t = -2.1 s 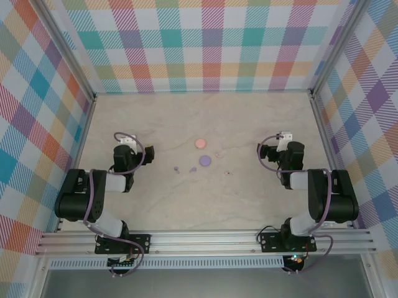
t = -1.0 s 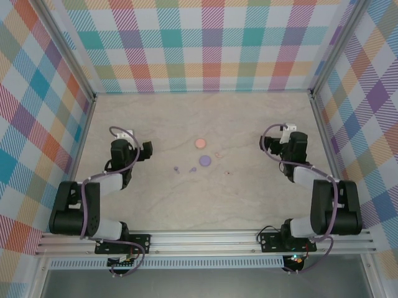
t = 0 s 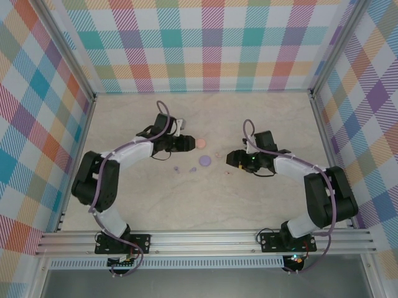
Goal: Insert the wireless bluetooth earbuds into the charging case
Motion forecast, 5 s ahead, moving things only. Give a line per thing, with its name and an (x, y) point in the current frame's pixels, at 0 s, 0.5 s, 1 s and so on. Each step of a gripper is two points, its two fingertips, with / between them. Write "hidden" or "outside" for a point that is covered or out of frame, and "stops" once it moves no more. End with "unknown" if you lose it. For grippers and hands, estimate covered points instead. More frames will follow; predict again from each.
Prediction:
purple round charging case: (205, 161) (205, 161) (205, 161) (204, 162) (205, 162) (204, 162) (203, 162) (203, 162) (202, 161) (203, 155) (206, 145)
robot's left gripper: (186, 146)/(194, 145) (198, 152)/(202, 151) (201, 155)/(205, 155) (199, 161)/(204, 161) (196, 157)/(203, 156) (195, 160)/(201, 159) (198, 162)/(203, 161) (199, 164)/(204, 162) (201, 161)/(204, 160) (199, 159)/(201, 158) (203, 144)/(205, 143)
robot's right gripper: (226, 162)/(235, 166) (211, 164)/(215, 165) (208, 164)/(211, 166) (209, 159)/(212, 161) (209, 157)/(213, 160) (207, 162)/(211, 165) (207, 162)/(210, 164) (207, 162)/(209, 164) (207, 162)/(209, 163) (209, 156)/(212, 158) (217, 145)/(222, 149)

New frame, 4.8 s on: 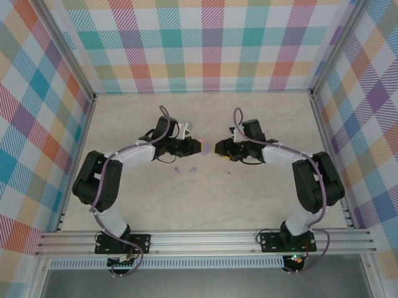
purple round charging case: (205, 149) (209, 139) (213, 142) (212, 141) (210, 142) (209, 144) (208, 147) (208, 150) stops
robot's left gripper: (200, 150)/(203, 150) (205, 141)/(207, 141) (209, 143)/(211, 143) (209, 144)/(211, 144) (209, 145)/(212, 146) (209, 147)/(210, 147) (205, 152)/(206, 156) stops
robot's right gripper: (214, 151)/(219, 154) (217, 143)/(220, 145) (215, 144)/(216, 144) (215, 143)/(216, 144) (214, 144)/(214, 144) (215, 145)/(217, 144) (218, 147)/(222, 139) (214, 156)/(216, 146) (210, 156)/(214, 146) (212, 151)/(218, 141) (215, 144)/(225, 133)

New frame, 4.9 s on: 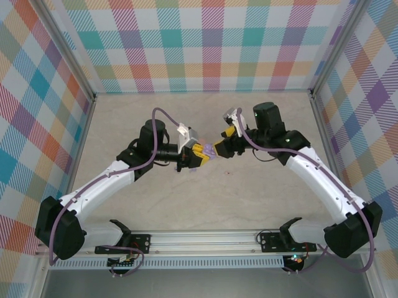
purple round charging case: (208, 152) (201, 146) (194, 139) (188, 133) (185, 135) (183, 135) stops
purple earbud: (193, 169) (193, 169) (193, 169) (193, 169) hidden hidden hidden hidden hidden hidden (206, 166)
robot's left gripper: (208, 155)/(208, 158) (205, 146)/(206, 150) (188, 135)/(190, 138) (187, 136)/(188, 139) (183, 138)/(185, 141) (181, 139)/(183, 142) stops
robot's right gripper: (214, 146)/(222, 135) (229, 138)/(241, 132) (216, 155)/(227, 152) (197, 165)/(207, 163) (190, 168)/(199, 166) (189, 170)/(198, 168) (194, 170)/(200, 167) (203, 167)/(209, 164) (202, 165)/(208, 162) (203, 168)/(209, 167) (203, 167)/(209, 166)

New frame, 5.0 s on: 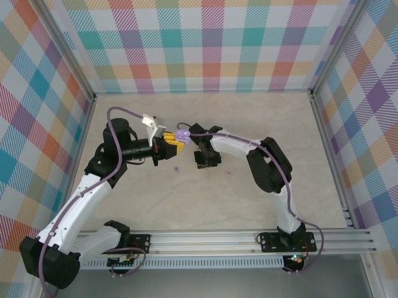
purple round charging case: (182, 137) (182, 137) (182, 137) (182, 137) (181, 140) (182, 143) (188, 144) (194, 145) (197, 145) stops
purple earbud: (206, 166) (206, 166) (206, 166) (206, 166) hidden hidden hidden hidden hidden hidden (196, 138)
robot's left gripper: (181, 140)/(183, 144) (181, 140)/(182, 143) (181, 140)/(182, 143) (181, 139)/(182, 143) (177, 135)/(179, 137) (182, 147)/(184, 148) (190, 150)/(193, 151) (195, 148)/(196, 151) (197, 150)/(199, 154) (198, 146)/(200, 150) (199, 146)/(201, 148)
robot's right gripper: (203, 167)/(209, 166) (201, 163)/(208, 161) (204, 164)/(208, 163) (205, 163)/(208, 163) (216, 161)/(219, 161) (215, 150)/(217, 150) (214, 139)/(217, 139) (207, 139)/(209, 138) (199, 139)/(202, 137) (198, 136)/(201, 134) (197, 136)/(200, 134)

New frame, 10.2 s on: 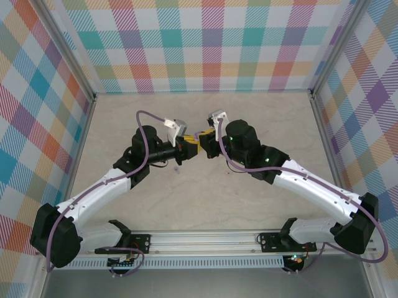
robot's right gripper: (199, 135)/(201, 134) (199, 135)/(201, 134) (198, 138)/(201, 136) (197, 137)/(202, 134) (196, 136)/(202, 133) (199, 135)/(203, 133) (199, 133)/(203, 132) (201, 132)/(205, 130) (207, 128)/(211, 127) (208, 135)/(210, 135) (205, 137)/(207, 136)

